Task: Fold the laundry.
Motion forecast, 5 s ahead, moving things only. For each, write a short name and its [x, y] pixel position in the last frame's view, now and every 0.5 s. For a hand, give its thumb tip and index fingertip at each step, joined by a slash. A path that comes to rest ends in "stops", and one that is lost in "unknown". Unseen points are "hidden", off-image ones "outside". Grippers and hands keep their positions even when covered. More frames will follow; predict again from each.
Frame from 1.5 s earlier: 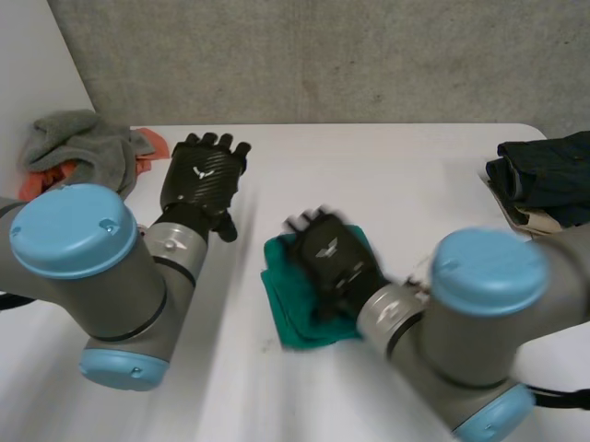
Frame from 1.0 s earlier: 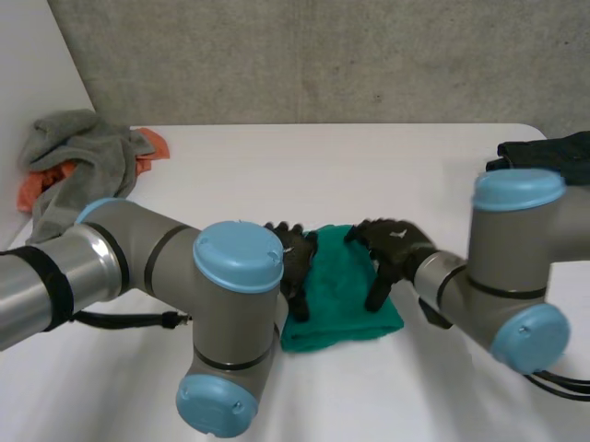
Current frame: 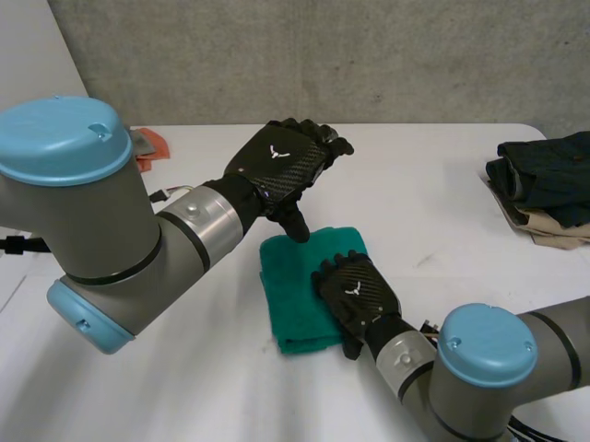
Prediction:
green towel: [325, 290] [330, 282] [335, 273] [338, 266] [338, 266] [339, 266] [392, 206] [522, 61] [567, 158] stops
left robot hand: [302, 239]/[350, 150] [301, 238]/[349, 149] [300, 237]/[348, 148] [299, 237]/[347, 148] [298, 242]/[346, 153] [297, 246]/[345, 158] [292, 239]/[339, 150] [286, 222]/[332, 131] [291, 241]/[336, 153] [294, 227]/[344, 133] [105, 135]/[116, 46]
right robot hand: [351, 355]/[315, 278] [358, 344]/[322, 271] [364, 332]/[329, 263] [369, 322]/[335, 256] [368, 315]/[335, 250] [367, 302]/[336, 244] [419, 211]/[393, 175] [549, 44]/[535, 14] outside outside [400, 171]/[370, 68]

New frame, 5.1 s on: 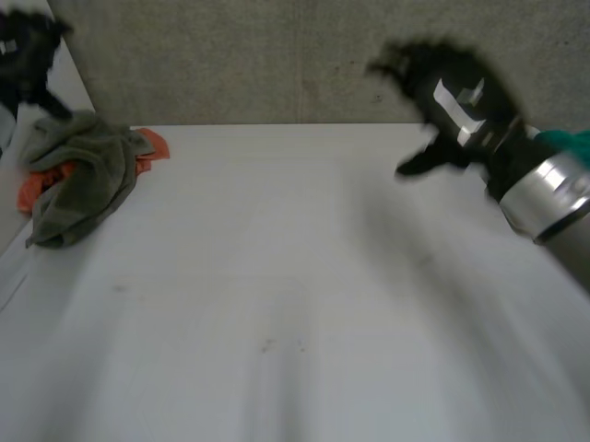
gray towel: [83, 173] [83, 171] [95, 173] [126, 182] [138, 186] [138, 186] [138, 186] [138, 186] [138, 186] [140, 184] [196, 196]
left robot hand: [67, 116]/[70, 29] [80, 121]/[86, 68] [129, 140]/[142, 96] [234, 181]/[260, 107] [232, 189]/[258, 119] [159, 175]/[176, 131] [149, 189]/[164, 144] [142, 200]/[159, 162] [139, 215]/[151, 180] [140, 213]/[149, 184] [233, 200]/[247, 165]
right robot hand: [400, 171]/[370, 68] [408, 258]/[371, 170] [424, 301]/[388, 221] [452, 277]/[429, 197] [461, 275]/[442, 195] [457, 286]/[436, 208] [456, 290]/[434, 212] [457, 292]/[435, 215] [457, 293]/[434, 215] [456, 293]/[434, 216] [461, 282]/[440, 204]

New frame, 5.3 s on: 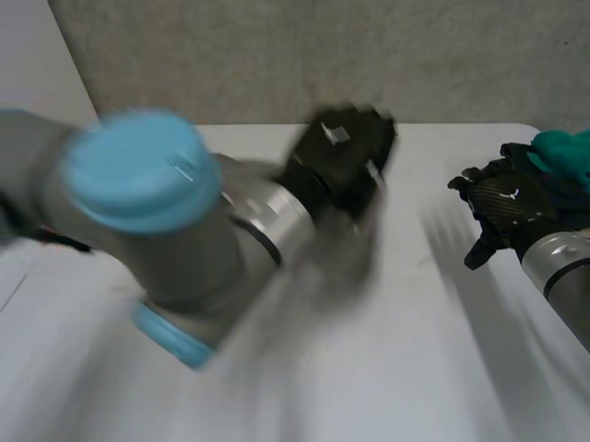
gray towel: [277, 219] [355, 274] [353, 271] [339, 256] [322, 247] [304, 238] [287, 231] [292, 249] [360, 304] [355, 302] [356, 301]
left robot hand: [367, 204]/[389, 152] [286, 214]/[313, 131] [222, 225]/[245, 180] [204, 168]/[221, 136] [202, 130]/[217, 100] [201, 93]/[213, 65] [199, 64]/[210, 37] outside [205, 253]/[220, 196] [224, 333]/[244, 280] [207, 280]/[224, 245]
right robot hand: [469, 265]/[450, 185] [460, 292]/[432, 212] [417, 352]/[373, 277] [437, 271]/[412, 225] [436, 279]/[408, 223] [435, 286]/[404, 222] [423, 290]/[395, 226] [395, 277]/[382, 245] [454, 264]/[431, 229] [458, 257]/[441, 226] [464, 267]/[439, 236]

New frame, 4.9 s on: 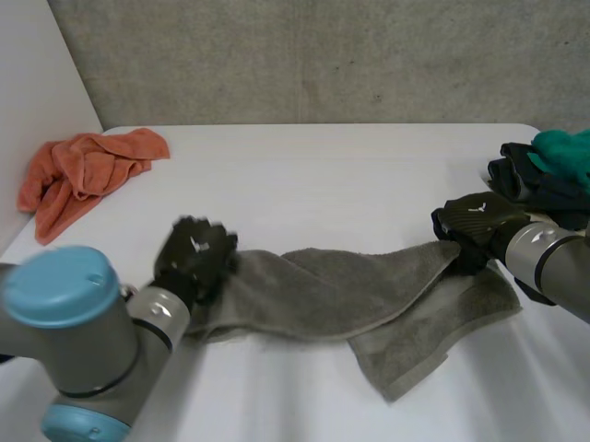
gray towel: [355, 302] [360, 295] [338, 261] [316, 228] [312, 225] [317, 261] [309, 189] [295, 160] [295, 239] stops
left robot hand: [214, 295]/[231, 260] [182, 224]/[195, 189] [176, 221]/[187, 185] [170, 218]/[180, 180] [165, 229]/[174, 192] [153, 264]/[169, 230] [152, 143]/[162, 101] [144, 195]/[154, 158] [148, 262]/[166, 223] [160, 270]/[176, 239] [171, 278]/[186, 256]
right robot hand: [461, 269]/[440, 238] [475, 262]/[435, 228] [453, 269]/[428, 230] [432, 277]/[420, 232] [454, 286]/[448, 253] [484, 302]/[458, 270] [487, 132]/[462, 92] [469, 195]/[449, 157] [465, 270]/[442, 230] [466, 274]/[443, 233] [468, 278]/[445, 237]

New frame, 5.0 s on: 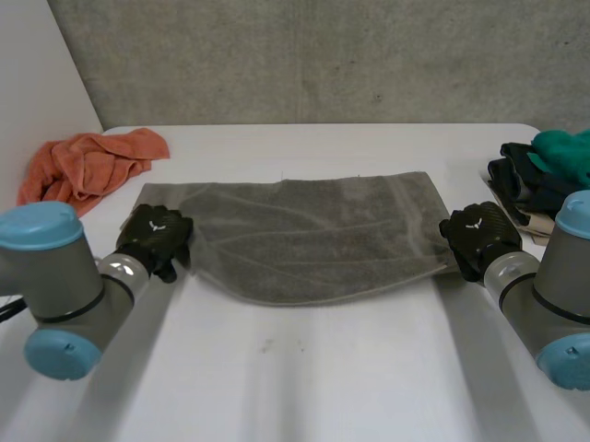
gray towel: [295, 237] [297, 236] [298, 245] [295, 267] [292, 264] [289, 157] [299, 206] [309, 267] [313, 264] [316, 258] [320, 253]
left robot hand: [171, 278]/[186, 256] [186, 268]/[202, 243] [182, 269]/[198, 240] [152, 286]/[165, 254] [125, 280]/[136, 245] [115, 178]/[123, 149] [105, 249]/[118, 220] [126, 279]/[141, 249] [150, 253]/[163, 211] [163, 259]/[175, 198] [172, 265]/[185, 188]
right robot hand: [468, 278]/[445, 237] [468, 280]/[445, 238] [478, 285]/[451, 244] [504, 297]/[468, 257] [519, 283]/[479, 244] [493, 170]/[468, 130] [512, 244]/[474, 203] [498, 274]/[464, 239] [479, 255]/[457, 219] [486, 277]/[466, 233] [497, 293]/[478, 249]

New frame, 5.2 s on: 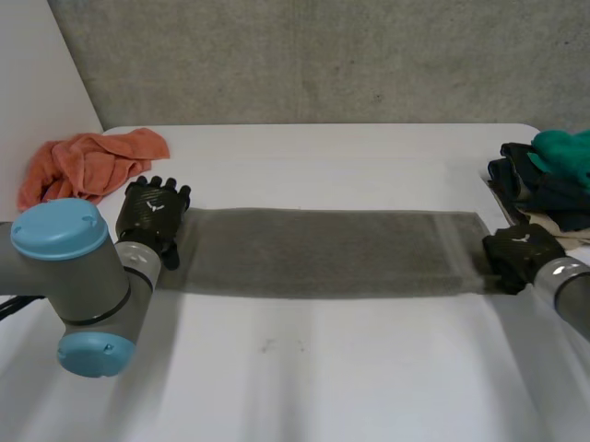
gray towel: [323, 253] [378, 265] [290, 255] [281, 265] [288, 269] [298, 275] [308, 282] [311, 286] [305, 287] [300, 287] [298, 283]
left robot hand: [172, 266]/[185, 189] [170, 267]/[183, 189] [118, 240]/[117, 151] [170, 243]/[180, 159] [245, 254]/[265, 175] [271, 267]/[290, 186] [297, 280]/[314, 198] [305, 277]/[328, 192] [288, 251]/[324, 161] [276, 235]/[324, 141] [284, 258]/[336, 166]
right robot hand: [509, 290]/[490, 258] [588, 273]/[576, 245] [226, 278]/[183, 239] [284, 298]/[239, 242] [375, 308]/[348, 260] [375, 296]/[352, 236] [376, 284]/[356, 213] [368, 290]/[348, 210] [349, 323]/[320, 239] [330, 347]/[297, 263] [318, 331]/[289, 269]

